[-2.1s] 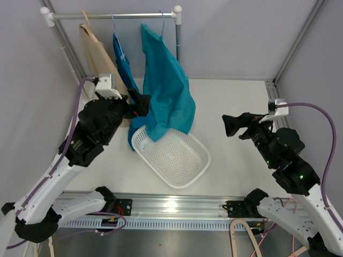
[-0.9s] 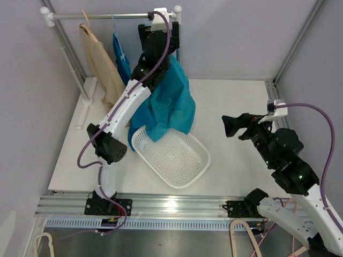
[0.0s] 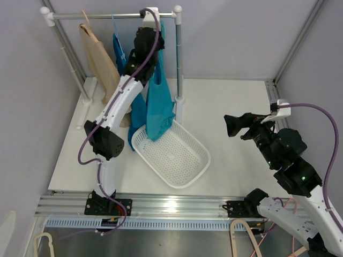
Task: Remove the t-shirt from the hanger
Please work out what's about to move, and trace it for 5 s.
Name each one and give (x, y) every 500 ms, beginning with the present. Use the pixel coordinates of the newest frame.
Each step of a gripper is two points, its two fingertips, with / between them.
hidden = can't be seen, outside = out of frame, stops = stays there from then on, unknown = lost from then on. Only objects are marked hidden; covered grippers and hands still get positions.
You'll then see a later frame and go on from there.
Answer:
teal t-shirt: (159, 92) (137, 87) (137, 103) (133, 119) (132, 121) (132, 126) (138, 122) (138, 124) (137, 129) (141, 125) (143, 121)
light blue wire hanger: (158, 46) (133, 48) (134, 75) (130, 94) (130, 96) (130, 101) (132, 102) (130, 106) (128, 112) (134, 102) (136, 99)
robot's left gripper: (154, 32)/(154, 32) (132, 19)/(132, 19) (137, 51)/(137, 51) (128, 68)/(128, 68) (129, 73)/(129, 73) (128, 78)/(128, 78) (128, 94)/(128, 94) (127, 101)/(127, 101) (123, 98)/(123, 98) (129, 87)/(129, 87) (129, 84)/(129, 84)
robot's right gripper: (225, 115)/(245, 113) (200, 117)/(217, 110) (159, 120)/(172, 108) (135, 98)/(151, 87) (128, 96)/(138, 89) (135, 89)/(135, 89) (144, 82)/(144, 82) (168, 67)/(168, 67) (163, 81)/(181, 75) (152, 114)/(169, 104) (135, 116)/(145, 110)

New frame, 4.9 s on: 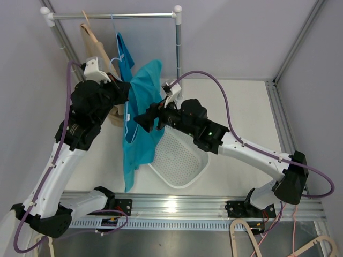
teal t-shirt: (143, 121) (145, 120) (146, 120) (147, 119) (146, 121) (146, 120) (148, 114) (149, 107) (149, 112) (151, 106) (148, 95)
light blue wire hanger: (136, 99) (137, 99) (138, 98) (139, 97) (139, 98) (140, 96) (142, 93) (146, 92) (144, 94) (147, 81) (141, 67)
robot's left gripper: (129, 84)/(129, 84) (131, 84)/(131, 84) (135, 84)/(135, 84) (135, 82)/(135, 82) (136, 83)/(136, 83) (140, 85)/(140, 85) (138, 83)/(139, 83) (126, 88)/(145, 87) (130, 92)/(147, 98) (130, 113)/(145, 123) (158, 120)/(175, 132)
robot's right gripper: (135, 118)/(146, 110) (132, 112)/(139, 107) (128, 113)/(132, 111) (131, 110)/(131, 110) (129, 111)/(130, 111) (126, 112)/(128, 111) (128, 111)/(128, 111) (137, 110)/(137, 110) (146, 106)/(146, 106) (150, 88)/(150, 88) (143, 73)/(143, 73)

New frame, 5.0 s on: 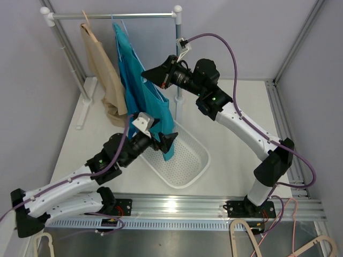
teal t-shirt: (148, 94) (146, 86) (148, 89) (154, 114) (155, 114) (158, 104) (162, 115) (168, 150) (169, 161) stops
light blue wire hanger: (140, 66) (139, 56) (151, 60) (170, 93) (196, 71) (200, 65) (203, 60) (204, 55) (189, 51) (174, 55) (168, 49)
robot's left gripper: (160, 120)/(177, 132) (166, 124)/(166, 124) (173, 133)/(173, 133) (148, 93)/(148, 93) (156, 89)/(156, 89) (163, 59)/(163, 59) (156, 46)/(156, 46) (174, 107)/(174, 107) (164, 144)/(179, 142) (150, 127)/(165, 125) (133, 121)/(148, 123)
robot's right gripper: (142, 73)/(142, 73) (143, 62)/(143, 62) (150, 57)/(150, 57) (174, 89)/(174, 89) (205, 72)/(205, 72) (204, 65)/(204, 65) (207, 60)/(207, 60) (207, 57)/(207, 57) (189, 50)/(189, 50) (180, 55)/(180, 55) (171, 49)/(171, 49)

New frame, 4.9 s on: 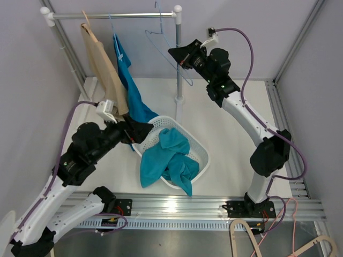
blue t-shirt: (135, 99) (135, 99) (135, 99) (135, 99) (135, 99) (135, 99) (135, 97) (138, 90) (133, 84) (131, 97) (132, 101)
light blue wire hanger: (168, 50) (173, 42) (168, 48) (165, 51) (162, 52) (167, 52) stops
light blue wire hanger: (117, 47) (117, 47) (117, 47) (117, 47) (117, 47) (117, 47) (120, 47) (126, 45) (120, 44) (116, 53) (117, 60)
robot's left gripper: (136, 123)/(152, 124) (112, 114)/(131, 113) (102, 78)/(124, 73) (116, 64)/(138, 58) (108, 48)/(129, 41) (112, 46)/(126, 41) (118, 42)/(127, 39) (123, 35)/(123, 35) (117, 30)/(117, 30) (111, 48)/(111, 48) (113, 55)/(113, 55)
robot's right gripper: (171, 50)/(171, 50) (175, 41)/(175, 41) (173, 53)/(175, 54) (182, 45)/(191, 49) (210, 54)/(222, 57) (221, 67)/(232, 70) (221, 74)/(233, 77) (223, 77)/(234, 79) (193, 88)/(207, 85) (136, 144)/(146, 128) (124, 133)/(124, 133)

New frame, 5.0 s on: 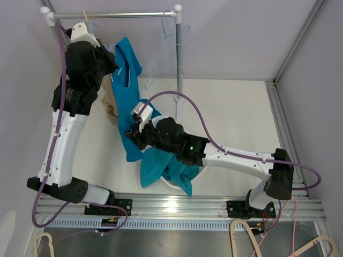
blue t-shirt: (132, 101) (139, 119) (144, 114) (152, 109) (161, 103) (178, 126) (177, 150) (175, 156) stops
light blue wire hanger: (117, 60) (127, 72) (112, 105) (96, 145) (99, 152) (106, 137) (116, 95) (120, 68) (125, 57) (146, 48) (148, 50)
robot's left gripper: (113, 55)/(113, 55) (124, 57)/(124, 57) (120, 84)/(120, 84) (78, 140)/(78, 140) (95, 139)/(95, 139) (103, 128)/(103, 128) (115, 73)/(115, 73) (119, 57)/(119, 57) (122, 45)/(122, 45) (146, 36)/(146, 36) (148, 40)/(150, 40)
robot's right gripper: (124, 133)/(124, 133) (137, 166)/(137, 166) (151, 116)/(151, 116) (149, 80)/(149, 80) (163, 42)/(163, 42) (170, 54)/(170, 54) (170, 132)/(170, 132) (166, 151)/(181, 145) (178, 114)/(197, 108) (190, 117)/(209, 111) (191, 122)/(209, 117)

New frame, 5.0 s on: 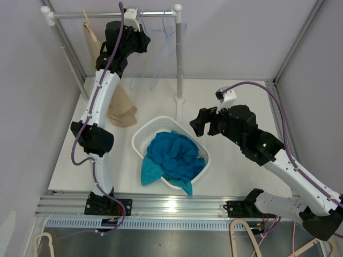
beige t-shirt: (110, 84) (110, 84) (110, 84) (111, 84) (111, 85) (109, 87) (107, 83) (104, 106) (102, 114) (101, 118) (103, 125)
wooden hanger: (94, 41) hidden hidden hidden (94, 41) (94, 41) (91, 41) (86, 76) (82, 91) (85, 89) (85, 82)
robot's left gripper: (149, 39)/(149, 40) (123, 44)/(143, 46) (91, 36)/(115, 31) (81, 41)/(101, 33) (84, 41)/(92, 36) (91, 36)/(92, 35) (90, 36)/(91, 35) (83, 64)/(84, 63) (78, 74)/(79, 73) (80, 70)/(81, 69) (83, 58)/(84, 58)
robot's right gripper: (191, 122)/(209, 116) (185, 126)/(202, 120) (185, 130)/(200, 124) (187, 130)/(202, 125) (185, 130)/(201, 125) (185, 131)/(200, 126) (173, 139)/(186, 130) (127, 152)/(135, 135) (92, 151)/(98, 135) (92, 155)/(92, 155) (99, 191)/(99, 191)

